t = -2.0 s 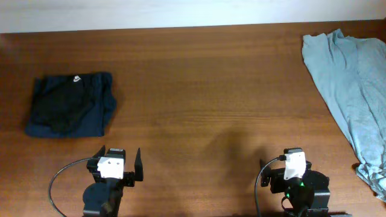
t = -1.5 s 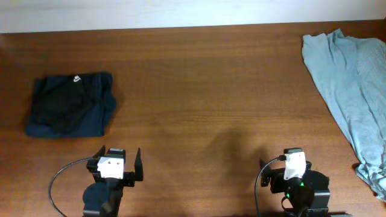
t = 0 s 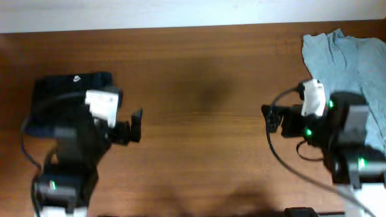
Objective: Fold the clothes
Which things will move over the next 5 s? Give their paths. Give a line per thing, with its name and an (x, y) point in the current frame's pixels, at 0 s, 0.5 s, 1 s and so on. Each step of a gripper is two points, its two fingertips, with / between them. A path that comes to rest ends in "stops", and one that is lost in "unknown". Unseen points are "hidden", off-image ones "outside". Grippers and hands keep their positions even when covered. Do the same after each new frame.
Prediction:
light blue shirt: (357, 96) (357, 96) (357, 96) (357, 96) (357, 96) (303, 99) (213, 104) (157, 112) (196, 117) (203, 118) (203, 118)
robot's left gripper: (103, 105)/(139, 111) (120, 98)/(151, 102) (121, 96)/(152, 101) (121, 98)/(152, 103) (121, 98)/(152, 103) (121, 98)/(152, 102) (62, 54)/(105, 54) (45, 56)/(90, 54) (63, 67)/(103, 66) (99, 83)/(130, 82) (102, 83)/(131, 82)
robot's right gripper: (264, 108)/(293, 107) (332, 94)/(357, 117) outside outside outside outside (232, 39)/(232, 39) (206, 48)/(206, 48) (263, 72)/(284, 75) (253, 109)/(270, 113) (262, 116)/(263, 116)

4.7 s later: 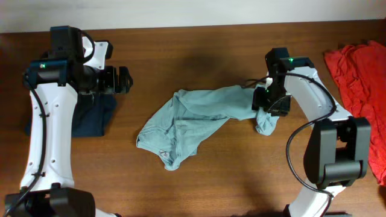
light blue shirt: (203, 118) (203, 118) (249, 116) (253, 119) (253, 119) (253, 119) (253, 119) (251, 117) (237, 109) (223, 101) (196, 92)
robot's left gripper: (101, 84)/(131, 82) (102, 83)/(131, 82) (102, 83)/(131, 82) (132, 83)/(156, 92) (196, 110)/(210, 128) (214, 116)/(223, 133) (221, 119)/(225, 127) (216, 120)/(216, 120) (173, 57)/(173, 57) (128, 43)/(128, 43) (80, 24)/(80, 24)
robot's right gripper: (255, 111)/(272, 115) (269, 114)/(269, 114) (318, 76)/(319, 76) (319, 71)/(319, 71) (318, 71)/(319, 71) (317, 72)/(318, 72) (317, 74)/(318, 75) (317, 75)/(318, 75) (329, 82)/(331, 82) (339, 92)/(341, 92) (329, 92)/(344, 98)

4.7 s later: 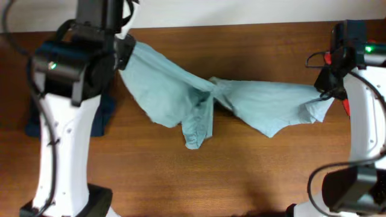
light blue shirt: (217, 98) (182, 87) (147, 76) (149, 74) (154, 80) (160, 74) (165, 68) (142, 75) (112, 85) (126, 77) (122, 79)
robot's left gripper: (106, 37)/(106, 37) (78, 15)/(78, 15) outside outside outside outside outside outside outside outside outside
robot's right gripper: (335, 93)/(337, 94) (308, 86)/(326, 93) (234, 77)/(247, 73) (195, 75)/(203, 63) (166, 87)/(169, 75) (187, 61)/(187, 61) (236, 39)/(236, 39) (226, 61)/(245, 49) (201, 94)/(214, 78) (173, 117)/(185, 103) (150, 107)/(162, 92)

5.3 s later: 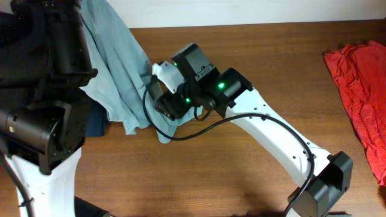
light blue shirt: (121, 80) (112, 82) (114, 82) (119, 78) (127, 85) (126, 91) (113, 92) (100, 93) (135, 144) (142, 154) (142, 154)
robot's left gripper: outside outside outside outside outside outside outside outside outside (89, 40)/(125, 56) (126, 95)/(151, 103)
robot's right gripper: (156, 109)/(169, 95) (146, 134)/(155, 119) (128, 112)/(139, 96) (153, 97)/(154, 97) (218, 68)/(218, 67) (195, 82)/(198, 80) (170, 109)/(179, 96) (142, 154)/(148, 138) (140, 147)/(147, 132) (180, 109)/(196, 100) (223, 89)/(240, 88)

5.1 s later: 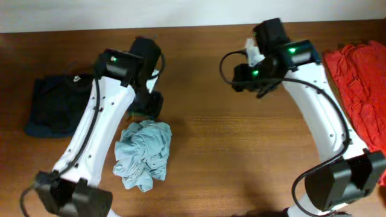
light blue shirt: (142, 154) (142, 139) (141, 104) (138, 78) (139, 75) (140, 72) (169, 64) (201, 59) (218, 77) (200, 89) (198, 91)
robot's left gripper: (130, 110)/(153, 115) (153, 142)/(153, 142) (118, 42)/(118, 42) (113, 19)/(113, 19) (111, 2)/(111, 2) outside outside outside (99, 18)/(99, 18) outside (138, 8)/(141, 9)
robot's right gripper: (232, 86)/(249, 86) (238, 84)/(255, 85) (227, 88)/(243, 86) (183, 96)/(195, 83) (166, 90)/(178, 72) (166, 84)/(166, 84) (225, 46)/(225, 45) (317, 33)/(318, 33) (345, 55)/(345, 55) (290, 51)/(291, 51) (276, 33)/(277, 33)

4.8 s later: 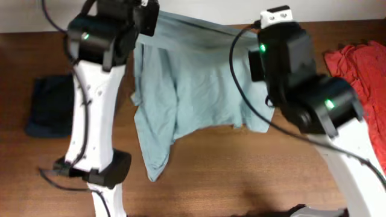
light blue shirt: (193, 84) (202, 99) (204, 100) (205, 101) (205, 101) (205, 100) (206, 99) (207, 98) (226, 93) (229, 92) (229, 92)
robot's left gripper: (137, 6)/(139, 6) (128, 14)/(135, 15) (124, 39)/(138, 44) (60, 45)/(83, 46) (38, 48)/(61, 46) (41, 48)/(64, 46) (41, 47)/(64, 46) (35, 49)/(60, 47) (72, 62)/(91, 61) (158, 90)/(169, 94) (180, 108)/(190, 114)
robot's right gripper: (272, 43)/(272, 43) (283, 36)/(296, 36) (265, 64)/(289, 64) (182, 126)/(199, 112) (147, 183)/(157, 161) (148, 171)/(156, 158) (150, 169)/(158, 158) (169, 137)/(169, 137) (240, 88)/(240, 88) stops

